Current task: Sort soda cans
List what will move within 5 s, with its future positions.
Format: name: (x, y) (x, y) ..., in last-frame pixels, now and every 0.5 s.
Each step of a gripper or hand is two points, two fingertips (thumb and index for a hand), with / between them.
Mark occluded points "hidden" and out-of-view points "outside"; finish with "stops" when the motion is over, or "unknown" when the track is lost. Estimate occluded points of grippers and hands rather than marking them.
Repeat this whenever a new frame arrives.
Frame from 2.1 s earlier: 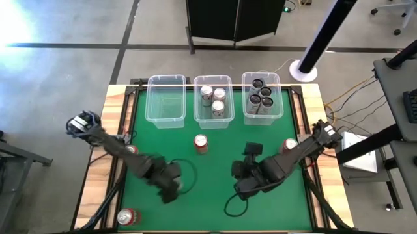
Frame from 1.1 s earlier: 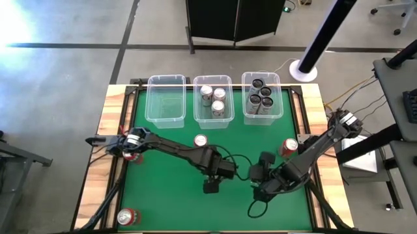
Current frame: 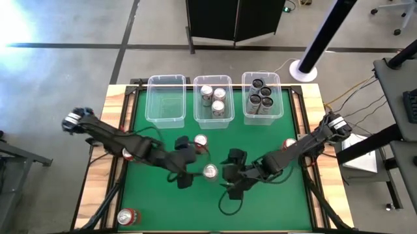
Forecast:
silver soda can: (210, 173) (210, 173) (210, 173) (210, 173) (210, 173) (210, 171) (207, 120) (208, 97) (207, 103) stops
left gripper: (206, 148)/(203, 175) (195, 150)/(194, 171) (192, 148)/(192, 168) (190, 145)/(192, 163) (188, 142)/(192, 159) (186, 137)/(191, 154) (180, 132)/(185, 149) (179, 126)/(186, 142) (179, 124)/(187, 138) stops
right gripper: (220, 163)/(220, 185) (208, 159)/(207, 181) (208, 162)/(207, 181) (208, 164)/(208, 181) (208, 166)/(208, 180) (208, 164)/(208, 178) (206, 113)/(208, 127) (205, 92)/(208, 105) (205, 98)/(209, 110) stops

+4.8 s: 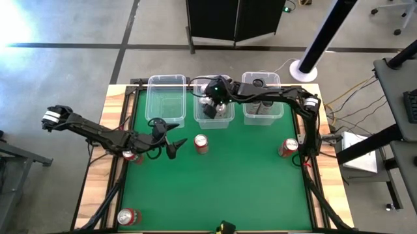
right gripper: (205, 99)/(209, 112) (209, 101)/(213, 113) (214, 104)/(216, 115) (215, 106)/(217, 117) (215, 108)/(217, 119) stops

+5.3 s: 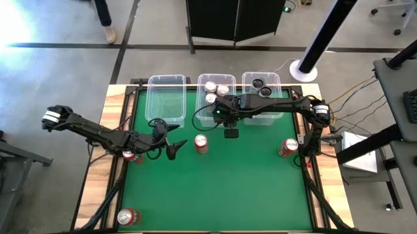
left gripper: (180, 125)/(188, 140) (181, 127)/(187, 142) (179, 126)/(183, 143) (169, 124)/(171, 142) (159, 131)/(155, 148) (149, 139)/(139, 154) (145, 144)/(133, 157) (142, 148)/(131, 159) (140, 150)/(129, 161) stops
right gripper: (216, 110)/(218, 120) (215, 110)/(217, 120) (214, 108)/(216, 119) (214, 114)/(214, 128) (216, 138)/(214, 153) (219, 161)/(213, 178) (220, 166)/(213, 183) (220, 166)/(214, 184) (220, 167)/(214, 184) stops

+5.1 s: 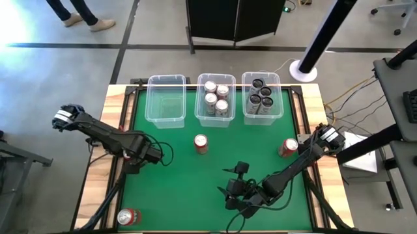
red soda can: (132, 154) (147, 130) (163, 107) (165, 91) (162, 89) (162, 93) (164, 97) stops
left gripper: (137, 149)/(129, 161) (150, 124)/(143, 138) (162, 100)/(158, 114) (168, 86)/(160, 97) (168, 85)/(158, 93) (169, 89)/(157, 96) (170, 93)/(159, 99) stops
right gripper: (222, 170)/(217, 187) (225, 167)/(219, 185) (227, 165)/(222, 183) (228, 164)/(223, 182) (228, 159)/(223, 177) (228, 154)/(224, 172) stops
hand on the left: outside outside outside outside outside (131, 229)/(127, 219) (137, 227)/(132, 219) (138, 229)/(133, 222) (139, 232)/(135, 224) (138, 232)/(134, 224) (137, 230)/(133, 219)

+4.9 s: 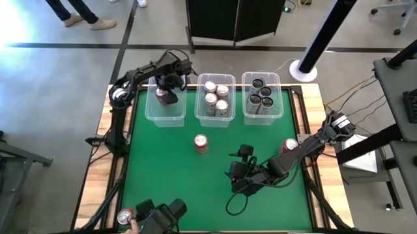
left gripper: (171, 94)/(158, 99) (171, 94)/(158, 99) (172, 94)/(157, 99) (173, 92)/(156, 96) (175, 89)/(158, 94) (179, 99)/(164, 107) (178, 104)/(164, 110) (177, 108)/(164, 113) (179, 93)/(166, 97) (181, 80)/(167, 83) (180, 82)/(166, 86)
hand on the left: (137, 230)/(133, 220) (138, 229)/(133, 216) (139, 229)/(133, 213) (139, 228)/(132, 212) (134, 232)/(129, 221) outside outside outside outside (137, 220)/(130, 206) (135, 224)/(130, 213)

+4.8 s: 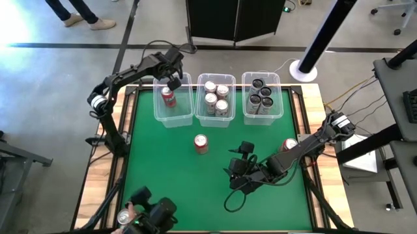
left gripper: (182, 79)/(167, 83) (178, 88)/(164, 92) (163, 100)/(153, 106) (160, 102)/(150, 107) (158, 99)/(149, 105) (168, 117)/(163, 128) (178, 136)/(177, 151) (187, 141)/(188, 158) (195, 136)/(196, 155) (202, 134)/(202, 152) (203, 135)/(201, 152)
right gripper: (228, 150)/(223, 168) (228, 148)/(222, 166) (228, 149)/(222, 166) (228, 150)/(222, 168) (228, 150)/(222, 168) (224, 147)/(219, 165) (220, 145)/(215, 162) (216, 144)/(212, 161) (211, 144)/(208, 161) (208, 145)/(206, 162) (211, 147)/(207, 164)
hand on the left: (136, 218)/(130, 203) (134, 233)/(130, 228) outside outside outside outside outside outside outside outside outside

